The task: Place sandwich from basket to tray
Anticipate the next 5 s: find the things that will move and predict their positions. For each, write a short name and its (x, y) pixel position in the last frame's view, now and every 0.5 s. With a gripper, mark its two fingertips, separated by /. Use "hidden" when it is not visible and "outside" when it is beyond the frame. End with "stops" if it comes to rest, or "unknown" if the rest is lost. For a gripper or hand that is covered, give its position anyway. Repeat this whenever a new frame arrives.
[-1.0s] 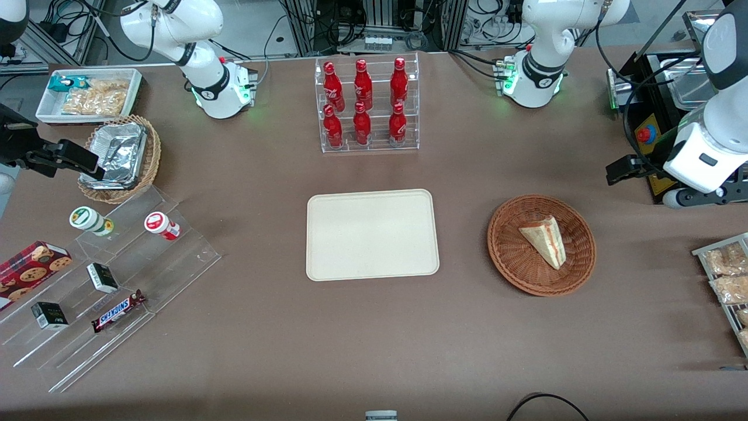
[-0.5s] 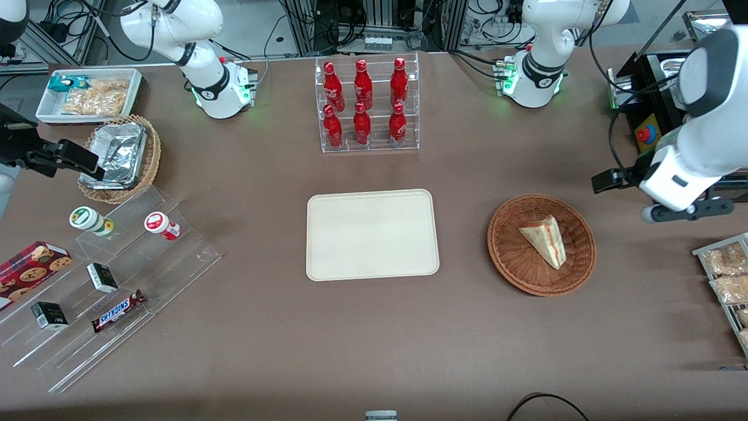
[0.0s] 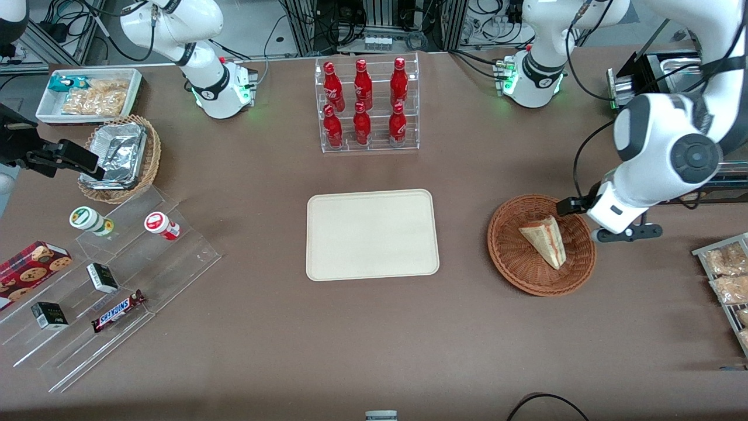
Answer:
triangular sandwich: (545, 241) (545, 241) (545, 241) (545, 241) (545, 241) (544, 237) (525, 232) (473, 229) (422, 232) (389, 229) (374, 229)
gripper: (561, 213)/(598, 209) (549, 224)/(581, 215) (540, 236)/(566, 219) (538, 237)/(561, 218) (535, 237)/(553, 220) (541, 235)/(548, 229) (531, 214)/(536, 211) (470, 206)/(476, 205) (418, 214)/(423, 214) (384, 210)/(389, 209) (369, 213)/(373, 212)

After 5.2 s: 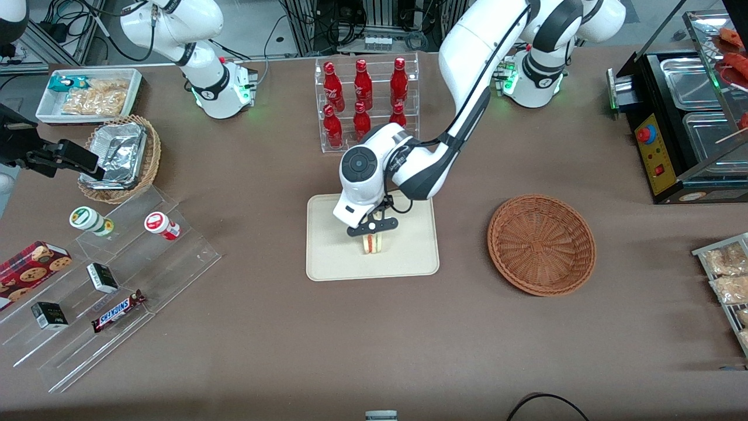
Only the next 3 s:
gripper: (368, 214)/(373, 213) (358, 215)/(375, 212) (359, 206)/(393, 199) (413, 221)/(448, 209) (477, 221)/(515, 213) (543, 200)/(584, 197) (602, 179)/(648, 176)

